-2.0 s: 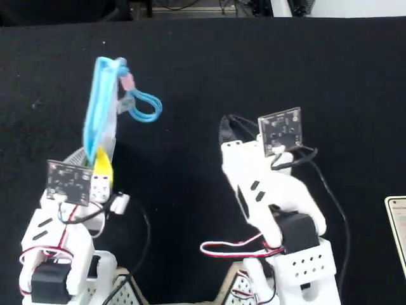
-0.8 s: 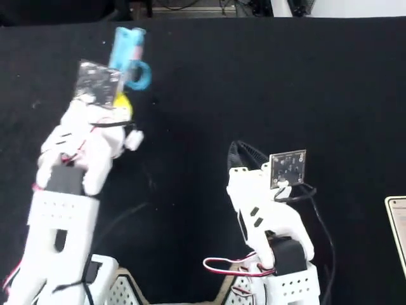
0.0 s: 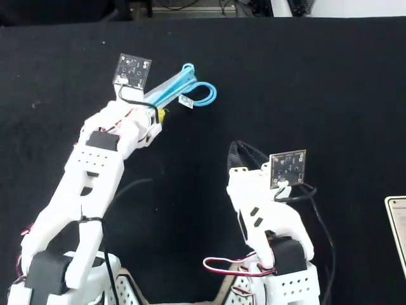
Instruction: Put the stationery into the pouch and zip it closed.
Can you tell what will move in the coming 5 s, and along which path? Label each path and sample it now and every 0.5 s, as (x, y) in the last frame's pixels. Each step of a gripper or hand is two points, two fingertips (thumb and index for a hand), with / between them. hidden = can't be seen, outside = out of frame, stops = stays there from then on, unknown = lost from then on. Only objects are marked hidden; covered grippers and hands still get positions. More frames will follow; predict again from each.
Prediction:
clear pouch with blue trim: (155, 102) (145, 98) (162, 133) stops
left gripper: (154, 105)/(160, 109) (126, 102)/(133, 105) (117, 102)/(144, 88) (72, 130)/(93, 127) (71, 150)/(88, 147) (70, 170)/(82, 167) (68, 188)/(77, 186) (65, 201)/(73, 198) (64, 206)/(72, 203) (80, 204)/(89, 203) (91, 203)/(100, 203)
right gripper: (233, 143)/(239, 142) (233, 143)/(239, 142) (232, 143)/(238, 142) (232, 143)/(238, 142) (236, 160)/(242, 158) (239, 177)/(246, 175) (243, 193)/(249, 190) (247, 203)/(253, 201) (248, 207)/(254, 205) stops

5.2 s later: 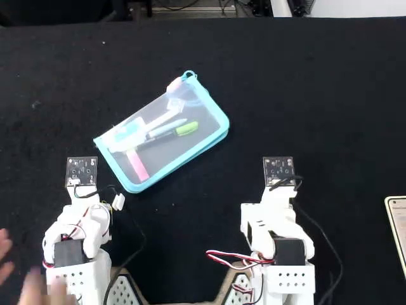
hand on the left: (0, 270)/(6, 233) (0, 255)/(21, 225) (17, 240)/(43, 215) (44, 221)/(65, 199) (49, 215)/(70, 195) (52, 219)/(70, 195) (51, 224)/(70, 197) outside outside outside outside
hand on the right: (23, 303)/(35, 271) (116, 206)/(138, 172) (115, 195)/(105, 177) (119, 190)/(121, 183) (110, 193)/(115, 183) (103, 193)/(105, 182) (104, 196)/(103, 179) outside outside outside outside

